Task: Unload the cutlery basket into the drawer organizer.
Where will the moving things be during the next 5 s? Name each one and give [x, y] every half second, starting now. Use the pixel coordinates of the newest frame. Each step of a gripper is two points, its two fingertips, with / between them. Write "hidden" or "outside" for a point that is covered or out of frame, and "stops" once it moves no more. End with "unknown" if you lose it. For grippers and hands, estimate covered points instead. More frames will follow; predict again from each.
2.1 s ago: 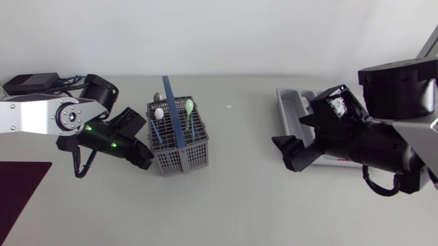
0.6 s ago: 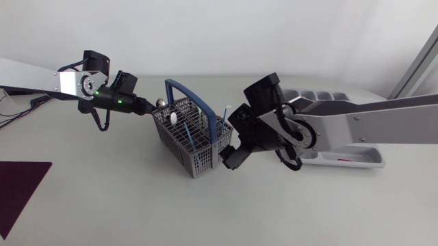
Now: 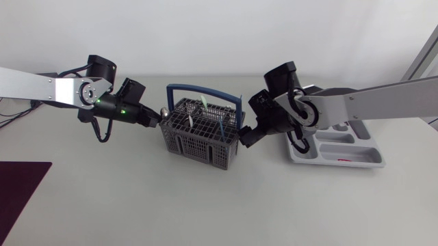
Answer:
blue straw: [223, 138] [228, 132] [227, 133] [229, 134] [229, 134] [229, 134] [229, 134] [229, 134] [228, 134] [228, 130] [232, 117]
metal teaspoon: [170, 122] [166, 137] stops
pale green plastic spoon: [206, 111] [196, 115] [194, 113] [198, 114] stops
blue straw: [238, 115] [228, 109] [227, 109] [231, 111] [231, 111] [231, 111] [231, 111] hidden hidden hidden hidden
robot's left gripper: [165, 123]/[170, 125] [159, 139]/[164, 143] [157, 131]/[162, 134] [140, 116]/[146, 121] [144, 125]/[156, 137] [144, 121]/[159, 138] [143, 122]/[160, 141] [145, 123]/[161, 142] [146, 126]/[162, 146] [147, 129]/[163, 148] [147, 130]/[163, 150]
robot's right gripper: [239, 137]/[261, 123] [239, 127]/[261, 114] [229, 128]/[252, 113] [240, 132]/[264, 115] [228, 138]/[251, 117] [227, 141]/[246, 123] [225, 139]/[236, 129] [225, 134]/[230, 130] [226, 130]/[227, 130] [224, 123]/[225, 122] [227, 113]/[228, 112]

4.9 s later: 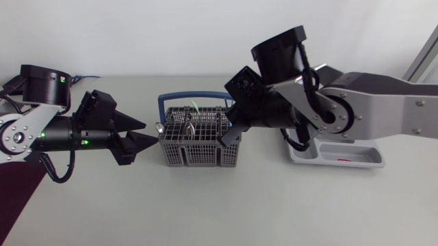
blue straw: [229, 122] [243, 100] [283, 93] [304, 104] [301, 120] [294, 129] stops
robot's left gripper: [147, 130]/[163, 150] [148, 130]/[163, 150] [146, 128]/[162, 149] [146, 128]/[162, 149] [146, 128]/[162, 149] [146, 128]/[161, 149] [144, 125]/[160, 145] [144, 127]/[162, 135] [147, 131]/[166, 134] [152, 132]/[167, 132] [158, 133]/[167, 133]
robot's right gripper: [226, 115]/[227, 114] [229, 99]/[230, 98] [296, 76]/[297, 76] [313, 98]/[313, 98] [305, 116]/[306, 116] [297, 109]/[304, 109] [290, 100]/[311, 98] [266, 115]/[291, 107] [260, 120]/[285, 111] [259, 123]/[284, 114] [255, 127]/[280, 118]

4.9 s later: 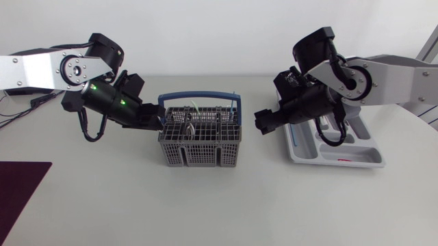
metal teaspoon: [167, 135] [159, 128] [152, 121] [151, 115] [175, 117] [204, 152] [221, 168] [224, 177] [225, 180] [225, 185] [253, 165]
robot's left gripper: [157, 133]/[167, 133] [161, 133]/[167, 133] [160, 122]/[165, 122] [145, 106]/[150, 106] [173, 115]/[176, 117] [206, 164]/[206, 169] [218, 175]/[216, 181] [218, 184]/[215, 190] [219, 184]/[216, 190] [218, 185]/[215, 191] [207, 136]/[198, 155]
robot's right gripper: [255, 127]/[280, 118] [255, 130]/[280, 121] [253, 132]/[278, 122] [255, 131]/[281, 120] [248, 138]/[270, 116] [244, 175]/[256, 137] [236, 203]/[239, 163] [227, 202]/[228, 174] [222, 199]/[222, 187] [221, 198]/[221, 196] [235, 188]/[235, 188]

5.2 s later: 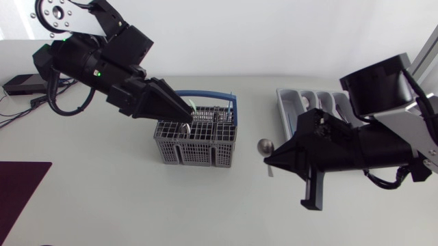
metal teaspoon: [267, 154] [320, 149] [342, 146] [343, 149] [339, 154] [335, 157] stops
robot's left gripper: [192, 118]/[191, 130] [177, 122]/[191, 135] [175, 125]/[191, 138] [174, 126]/[190, 139] [173, 128]/[191, 142] [173, 125]/[193, 144] [171, 120]/[187, 138] [173, 131]/[186, 148] [172, 128]/[187, 147] [175, 127]/[187, 143] [180, 129]/[186, 137]
robot's right gripper: [264, 164]/[264, 164] [323, 154]/[323, 154] [343, 151]/[343, 151] [346, 154]/[346, 154] [340, 152]/[351, 134] [328, 155]/[345, 131] [313, 166]/[330, 137] [307, 173]/[324, 142] stops

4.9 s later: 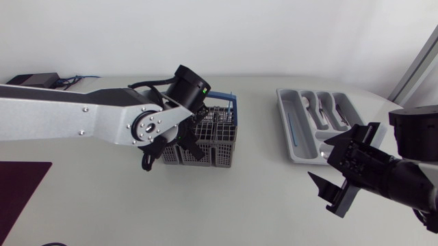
long metal spoon: hidden hidden hidden hidden hidden [196, 122] [218, 133] [230, 128] [237, 124] [237, 124] [237, 130]
robot's left gripper: [179, 128]/[186, 136] [180, 128]/[185, 134] [179, 126]/[184, 131] [177, 114]/[182, 120] [165, 92]/[171, 98] [177, 110]/[184, 116] [202, 121]/[208, 124] [218, 114]/[224, 116] [219, 112]/[225, 114] [219, 113]/[225, 114] [219, 113]/[229, 115]
robot's right gripper: [308, 176]/[325, 144] [309, 176]/[326, 144] [306, 179]/[323, 146] [305, 183]/[321, 149] [301, 182]/[318, 148] [281, 181]/[302, 146] [250, 158]/[274, 128] [224, 135]/[242, 114] [229, 125]/[238, 114] [234, 124]/[239, 118] [235, 125]/[237, 123]

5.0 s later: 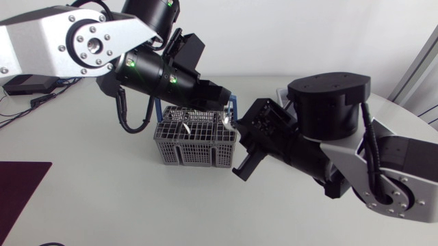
long metal spoon: [237, 130] [237, 161] [237, 191] [237, 197] [228, 198] [225, 204] [219, 210] [213, 216] [211, 220] stops
robot's left gripper: [219, 113]/[229, 115] [211, 110]/[225, 112] [189, 129]/[209, 145] [169, 158]/[185, 186] [162, 179]/[174, 210] [162, 180]/[174, 212] [163, 180]/[175, 212] [161, 180]/[173, 213] [159, 179]/[171, 212] [148, 178]/[160, 210] [146, 177]/[156, 209]
robot's right gripper: [235, 125]/[237, 123] [242, 143]/[244, 140] [243, 174]/[251, 153] [242, 210]/[247, 184] [234, 214]/[237, 188] [234, 216]/[237, 189] [240, 212]/[244, 186] [218, 224]/[221, 197] [218, 232]/[214, 201] [222, 231]/[207, 203] [223, 223]/[204, 203]

